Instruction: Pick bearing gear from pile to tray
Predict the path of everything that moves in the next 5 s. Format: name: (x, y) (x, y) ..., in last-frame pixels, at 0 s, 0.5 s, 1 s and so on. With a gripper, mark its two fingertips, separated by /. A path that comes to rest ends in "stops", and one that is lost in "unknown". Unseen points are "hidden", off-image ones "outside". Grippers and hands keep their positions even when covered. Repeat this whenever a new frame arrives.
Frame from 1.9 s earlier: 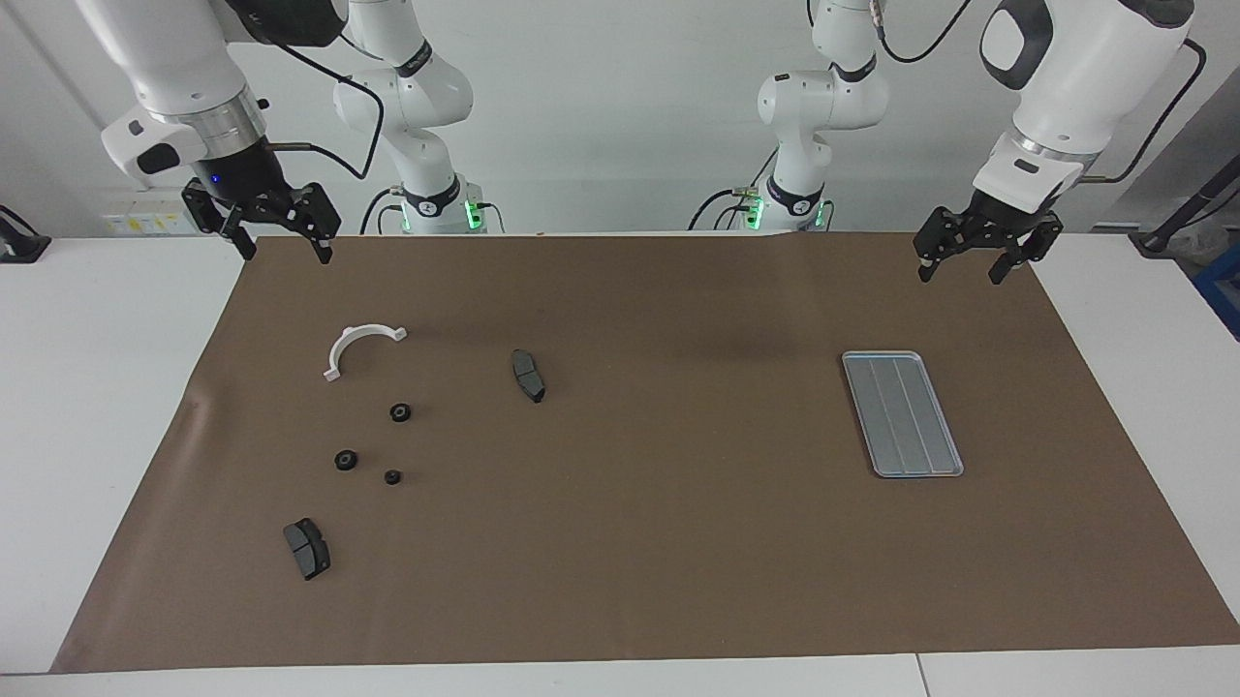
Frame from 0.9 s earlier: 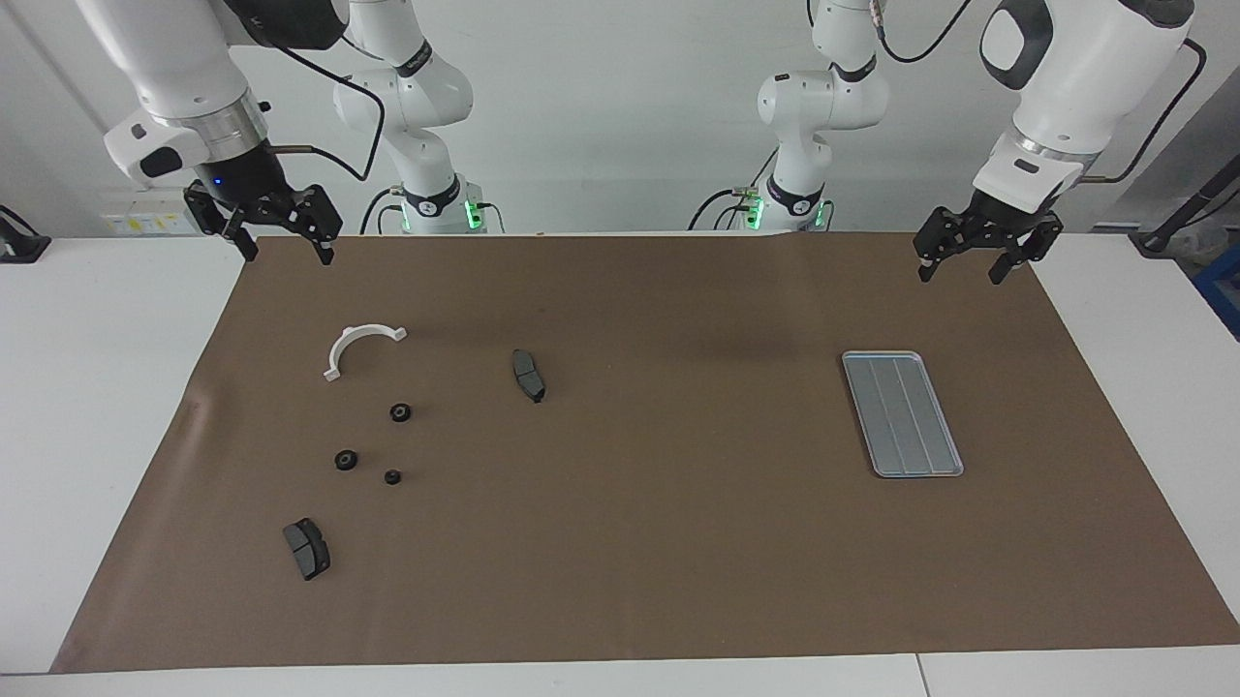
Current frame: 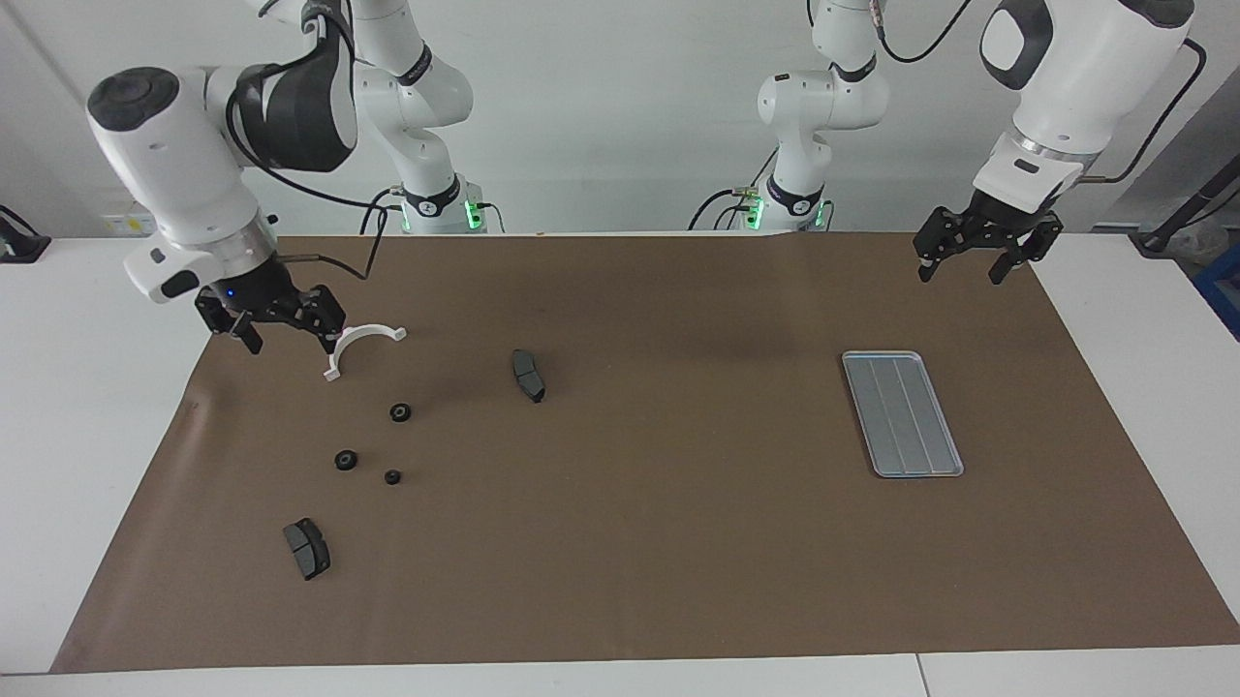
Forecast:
black bearing gear: (345, 459) (345, 459) (345, 459) (345, 459) (345, 459) (345, 459) (420, 401) (579, 368) (647, 371) (657, 375) (657, 376)
robot's left gripper: (932, 274)/(998, 275) (932, 274)/(998, 275) (932, 274)/(998, 275) (932, 274)/(998, 275) (932, 274)/(998, 275) (932, 274)/(998, 275) (932, 274)/(998, 275) (932, 274)/(998, 275) (932, 274)/(998, 275) (929, 274)/(995, 275) (895, 282)/(960, 280)
robot's right gripper: (262, 379)/(331, 378) (290, 459)/(355, 446) (312, 470)/(369, 447) (314, 474)/(368, 452) (330, 475)/(352, 466) (341, 469)/(362, 462) (408, 413)/(431, 409) (561, 378)/(582, 378) (642, 377)/(662, 379) (650, 381)/(670, 383) (609, 383)/(662, 391)

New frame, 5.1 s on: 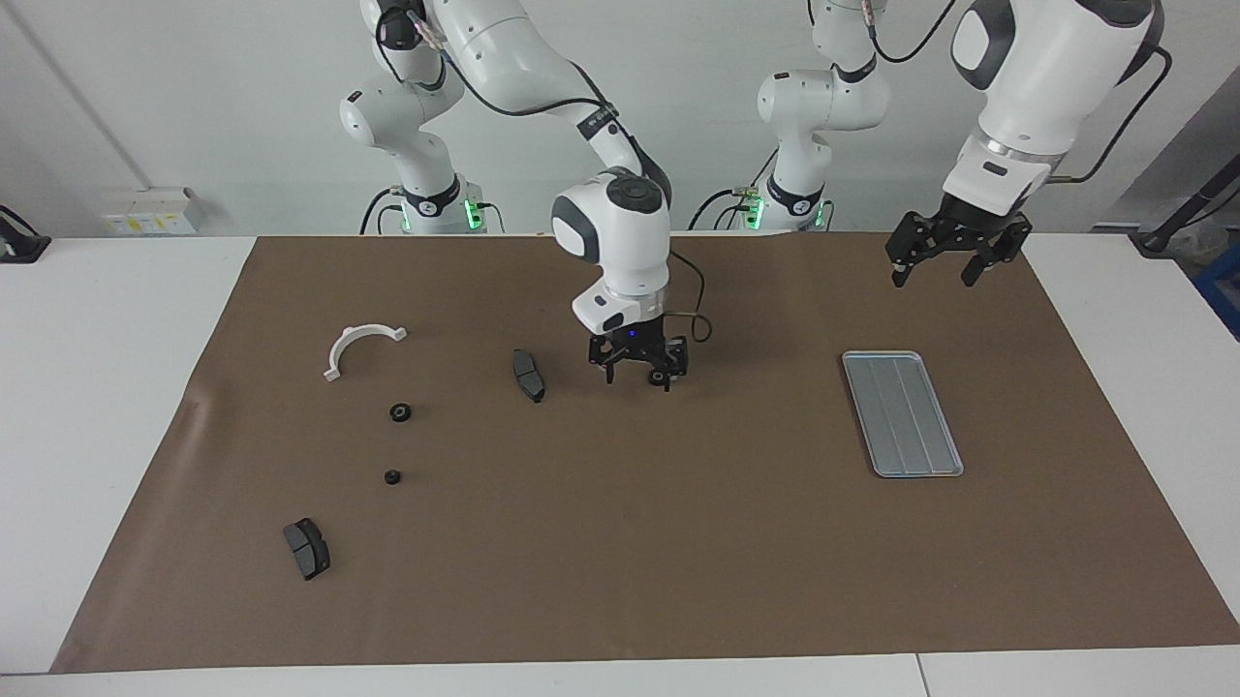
black bearing gear: (657, 376) (657, 376) (657, 376) (657, 376) (657, 376) (657, 376) (697, 382) (838, 403) (894, 397) stops
black bearing gear: (401, 412) (401, 412) (401, 412) (401, 412) (401, 412) (401, 412) (403, 407) (401, 387) (468, 370) (588, 368) (625, 371)
robot's left gripper: (873, 287)/(938, 284) (712, 342)/(772, 337) (631, 398)/(683, 392) (631, 396)/(680, 388) (639, 388)/(682, 380) (647, 386)/(668, 383) (661, 395)/(679, 391) (842, 424)/(859, 418) (904, 397)/(922, 395) (887, 391)/(929, 387) (869, 402)/(921, 397)
robot's right gripper: (590, 384)/(645, 392) (426, 407)/(489, 407) (359, 429)/(417, 411) (365, 425)/(418, 405) (378, 421)/(421, 406) (385, 422)/(416, 411) (396, 421)/(416, 415) (379, 398)/(402, 395) (496, 370)/(518, 370) (614, 375)/(635, 377) (630, 388)/(648, 389)

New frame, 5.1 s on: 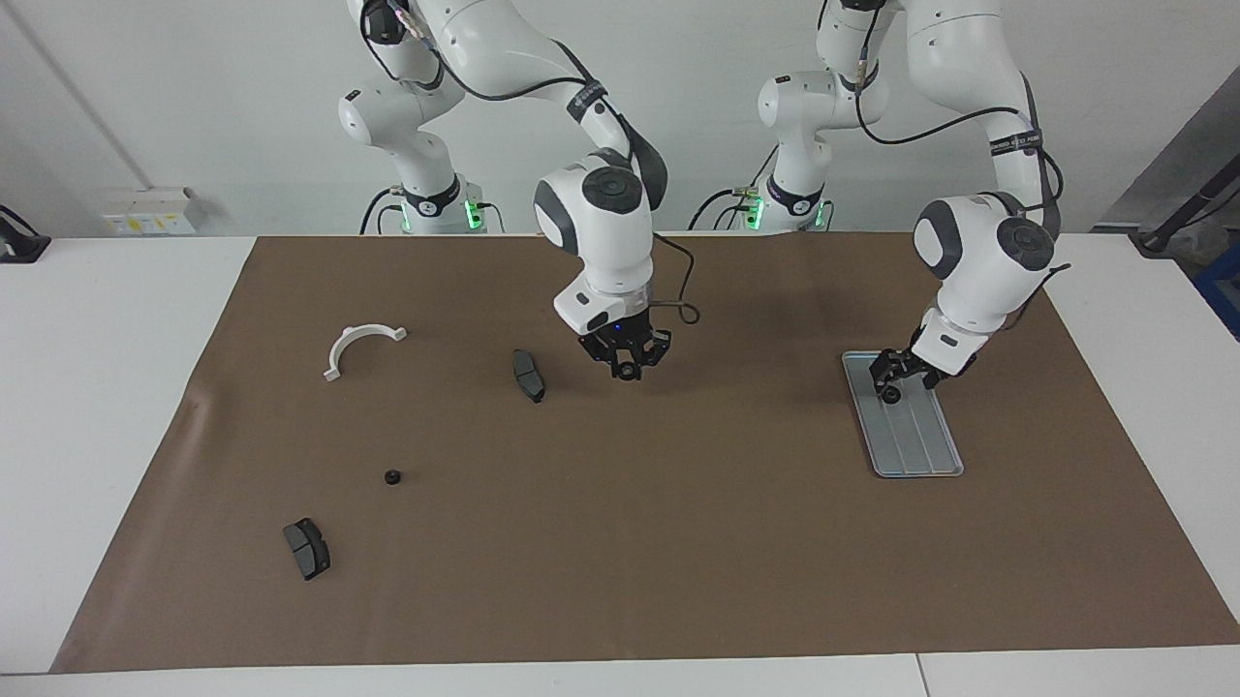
black bearing gear: (628, 372) (632, 385) (632, 385) (632, 385) (632, 385) (631, 385) (630, 385) (668, 388) (801, 400) (902, 404) (898, 416)
small black bearing gear: (391, 476) (391, 476) (391, 476) (391, 476) (391, 476) (391, 476) (391, 476) (391, 476) (391, 476) (475, 418) (577, 391)
robot's left gripper: (859, 404)/(911, 398) (782, 407)/(832, 397) (696, 393)/(746, 384) (627, 393)/(673, 387) (614, 390)/(655, 386) (613, 388)/(645, 384) (620, 387)/(638, 385) (719, 418)/(737, 412) (859, 401)/(878, 398) (905, 406)/(924, 405) (894, 421)/(915, 419)
robot's right gripper: (629, 388)/(647, 390) (602, 386)/(652, 392) (473, 409)/(532, 414) (369, 446)/(430, 441) (353, 483)/(412, 476) (361, 484)/(418, 474) (373, 482)/(410, 475) (384, 481)/(399, 478) (384, 470)/(399, 468) (482, 416)/(497, 416) (598, 388)/(612, 390)

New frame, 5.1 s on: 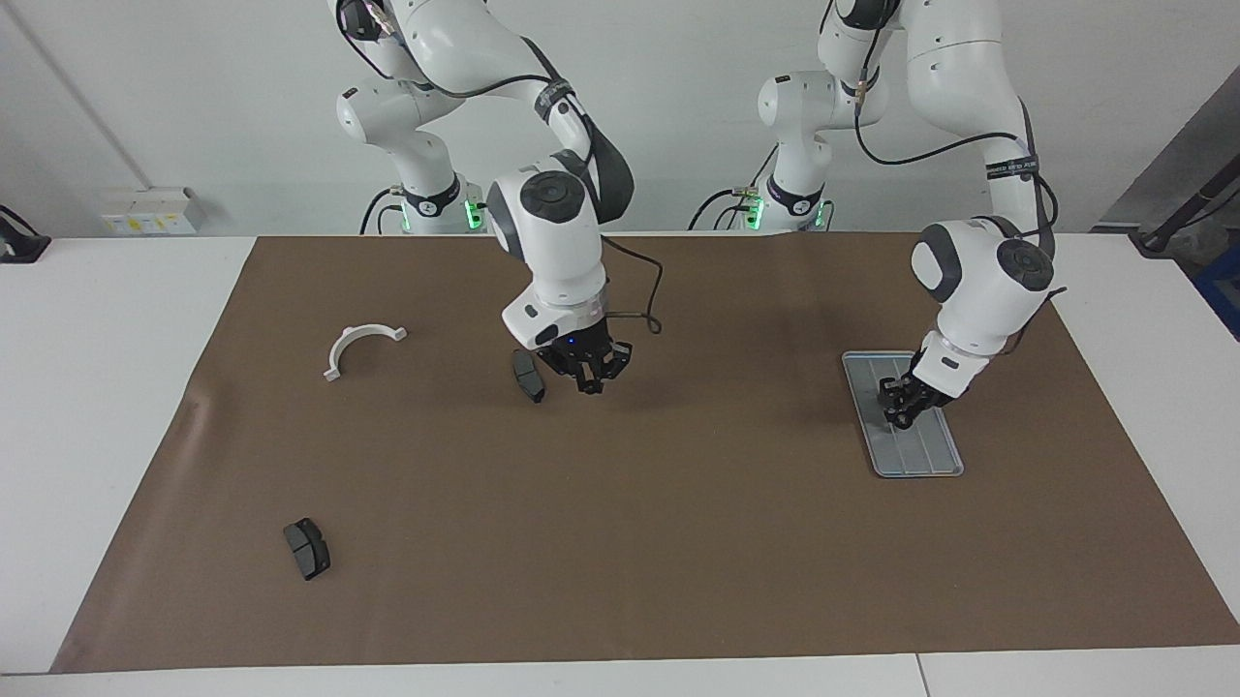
small black bearing gear: (591, 387) (628, 399) (626, 399) (626, 399) (626, 399) (626, 399) (626, 399) (626, 399) (626, 399) (706, 411) (847, 432)
robot's left gripper: (892, 421)/(918, 419) (862, 424)/(910, 419) (764, 424)/(813, 414) (661, 401)/(707, 395) (615, 391)/(652, 389) (613, 400)/(644, 399) (610, 400)/(639, 399) (611, 400)/(636, 400) (617, 401)/(630, 401) (655, 417)/(669, 415) (843, 432)/(856, 429)
robot's right gripper: (605, 389)/(619, 391) (625, 404)/(638, 406) (610, 400)/(643, 405) (489, 399)/(548, 407) (363, 370)/(426, 375) (280, 316)/(345, 320) (244, 260)/(312, 264) (247, 244)/(315, 250) (251, 242)/(321, 248) stops

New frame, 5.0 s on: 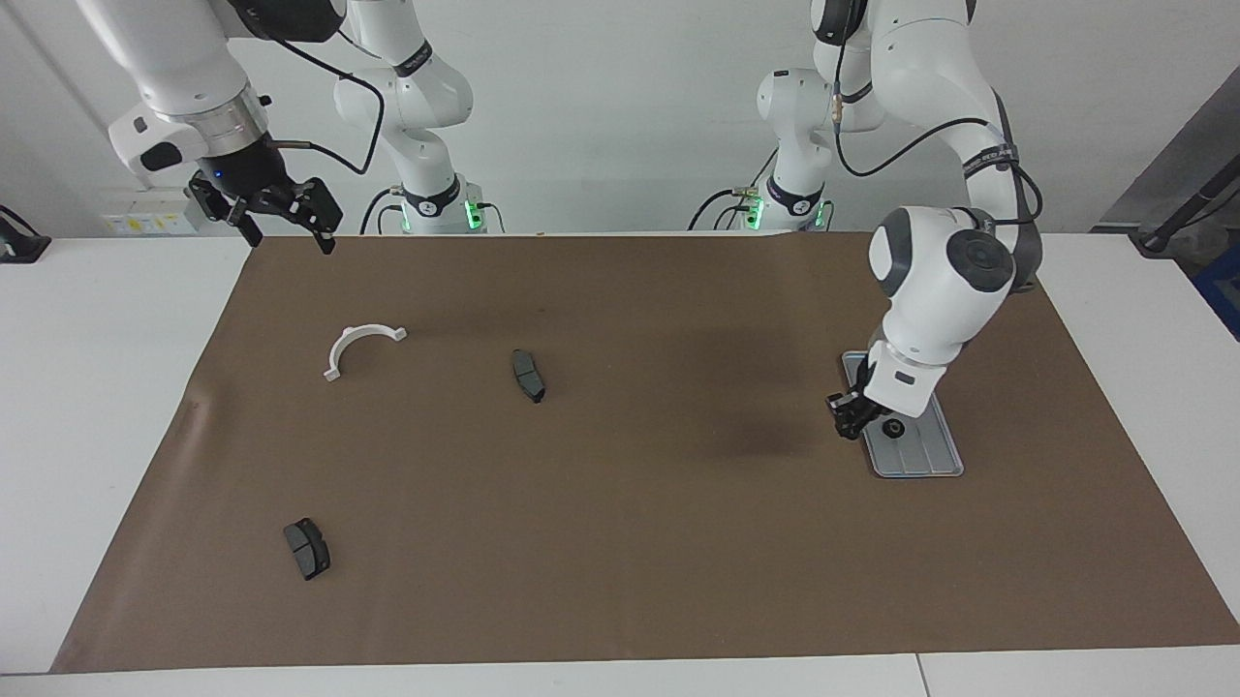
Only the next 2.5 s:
small black bearing gear: (847, 432) (928, 416) stops
robot's left gripper: (843, 432)/(856, 429) (929, 418)/(942, 416) (916, 408)/(945, 404) (940, 368)/(994, 364) (954, 281)/(1016, 281) (952, 223)/(1020, 223)

